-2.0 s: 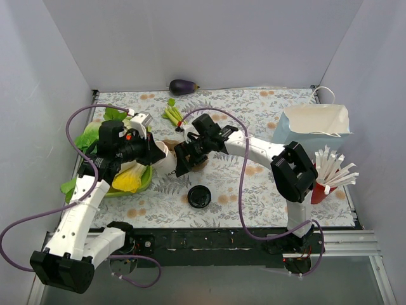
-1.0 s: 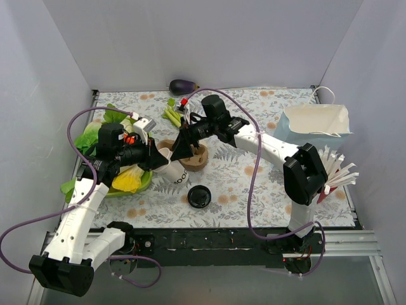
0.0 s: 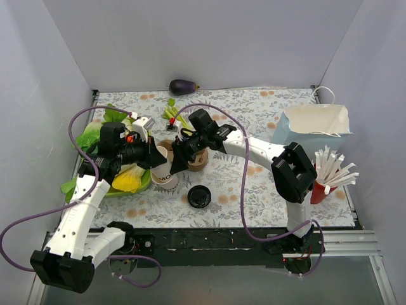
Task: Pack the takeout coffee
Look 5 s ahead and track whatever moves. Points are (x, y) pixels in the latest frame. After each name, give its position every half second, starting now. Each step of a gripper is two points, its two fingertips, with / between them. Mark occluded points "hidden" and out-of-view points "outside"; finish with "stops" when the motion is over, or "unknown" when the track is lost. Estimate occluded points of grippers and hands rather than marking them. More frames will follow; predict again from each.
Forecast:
white paper cup with lettering: (162, 164) (160, 160) (180, 159) (202, 162) (223, 165) stops
robot's left gripper: (166, 159)/(167, 159) (161, 156)/(162, 157) (173, 125)/(174, 126) (224, 148)/(225, 149) (232, 162)/(233, 163) (231, 167)/(236, 175) (192, 109)/(211, 123) (165, 106)/(188, 114) (150, 101)/(174, 107) (151, 106)/(174, 111) (151, 106)/(174, 111)
robot's right gripper: (170, 172)/(173, 166) (176, 170)/(180, 161) (213, 122)/(224, 111) (254, 92)/(273, 78) (257, 106)/(275, 94) (257, 113)/(275, 100) (240, 149)/(246, 129) (218, 190)/(211, 181) (214, 203)/(209, 199) (211, 202)/(209, 201) (203, 200)/(203, 200)

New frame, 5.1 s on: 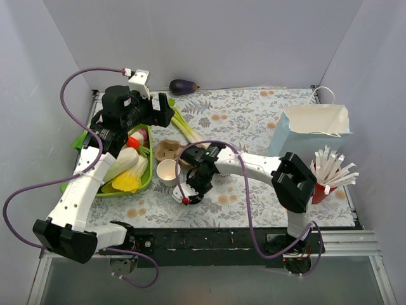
black cup lid: (193, 193) (195, 169) (200, 148) (214, 145) (220, 149) (222, 153) (218, 164) (209, 183) (207, 186) (207, 186) (206, 182)
robot's left gripper: (151, 106)/(174, 111) (151, 104)/(174, 110) (166, 100)/(185, 112) (192, 126)/(203, 133) (206, 138)/(217, 147) (209, 140)/(220, 149) (211, 143)/(221, 153) (205, 140)/(218, 150) (183, 127)/(200, 133) (180, 125)/(197, 131) (179, 125)/(196, 132)
robot's right gripper: (196, 198)/(196, 198) (174, 206)/(174, 206) (203, 147)/(203, 147) (220, 138)/(220, 138) (221, 145)/(221, 145) (223, 148)/(223, 148) (225, 147)/(226, 148) (227, 147)/(228, 145) (218, 194)/(215, 185) (218, 198)/(213, 190) (215, 194)/(215, 194)

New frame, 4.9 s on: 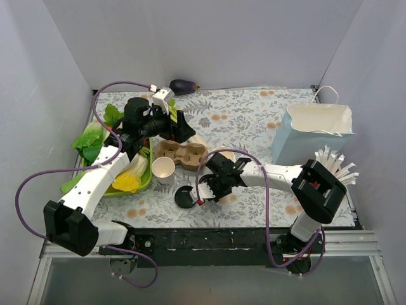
black cup lid: (207, 186) (203, 161) (216, 153) (221, 151) (222, 151) (222, 152) (221, 153) (220, 153) (219, 154) stops
light blue paper bag: (311, 134) (311, 134) (312, 134) (312, 133) (312, 132) (313, 132) (314, 132) (314, 132) (314, 132) (315, 130) (315, 123)
robot's left gripper: (179, 125)/(195, 132) (180, 125)/(196, 133) (195, 137)/(207, 146) (204, 143)/(215, 152) (207, 141)/(219, 150) (209, 140)/(220, 149) (211, 140)/(222, 148) (211, 142)/(222, 150) (211, 144)/(221, 151) stops
robot's right gripper: (215, 194)/(215, 194) (209, 159)/(209, 159) (219, 150)/(219, 150) (224, 147)/(224, 147) (226, 146)/(226, 146) (227, 146)/(228, 146) (229, 146)/(230, 147) (229, 148)/(231, 148) (229, 148)/(231, 149) (227, 150)/(229, 151) (226, 151)/(228, 152)

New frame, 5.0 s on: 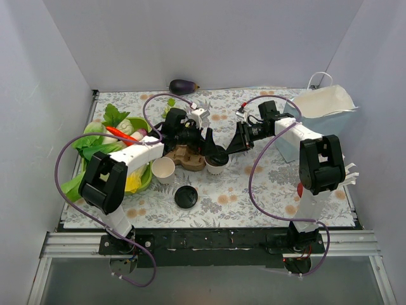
robot's left gripper: (208, 146)/(219, 152) (207, 147)/(218, 153) (205, 149)/(217, 155) (204, 149)/(215, 156) (201, 150)/(213, 156) (198, 150)/(210, 156) (200, 150)/(212, 154) (200, 148)/(210, 150) (203, 150)/(213, 152) (201, 159)/(210, 159) (203, 159)/(209, 158)
robot's right gripper: (226, 151)/(228, 152) (226, 148)/(229, 148) (224, 150)/(227, 150) (222, 152)/(225, 151) (220, 152)/(223, 151) (220, 153)/(224, 152) (219, 153)/(223, 152) (219, 152)/(222, 151) (219, 155)/(223, 155) (219, 155)/(224, 156) (220, 160)/(224, 161)

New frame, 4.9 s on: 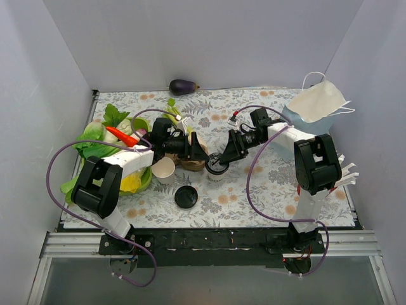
robot's left gripper: (203, 159)/(209, 158) (206, 158)/(209, 157) (206, 159)/(208, 158) (205, 160)/(208, 159) (203, 161)/(211, 158) (203, 163)/(208, 163) (205, 167)/(207, 167) (205, 168)/(212, 169) (203, 169)/(210, 169) (203, 172)/(208, 172) (204, 173)/(209, 173)

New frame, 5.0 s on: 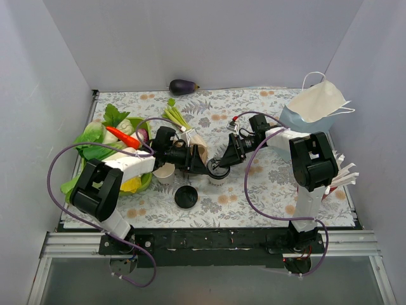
white paper cup with lettering: (218, 172) (219, 172) (220, 170) (220, 169) (220, 169) (219, 169) (219, 169) (219, 165) (219, 150) (216, 136) (214, 132)
black cup lid: (218, 168) (219, 167) (220, 165) (221, 164) (220, 165) (220, 165) (219, 165) (219, 162) (219, 145) (216, 131) (214, 127)
robot's left gripper: (204, 173)/(209, 173) (205, 174)/(210, 172) (202, 169)/(212, 169) (195, 144)/(206, 148) (180, 126)/(194, 130) (179, 128)/(192, 132) (179, 128)/(192, 132) (178, 128)/(192, 132) (171, 125)/(186, 130) (167, 124)/(183, 129) (166, 127)/(180, 135)
robot's right gripper: (219, 164)/(222, 166) (220, 164)/(223, 166) (219, 160)/(223, 161) (224, 155)/(230, 145) (222, 170)/(222, 153) (220, 171)/(219, 153) (219, 172)/(217, 154) (219, 173)/(217, 156) (215, 157)/(215, 141) (213, 134)/(216, 120) (210, 131)/(217, 116)

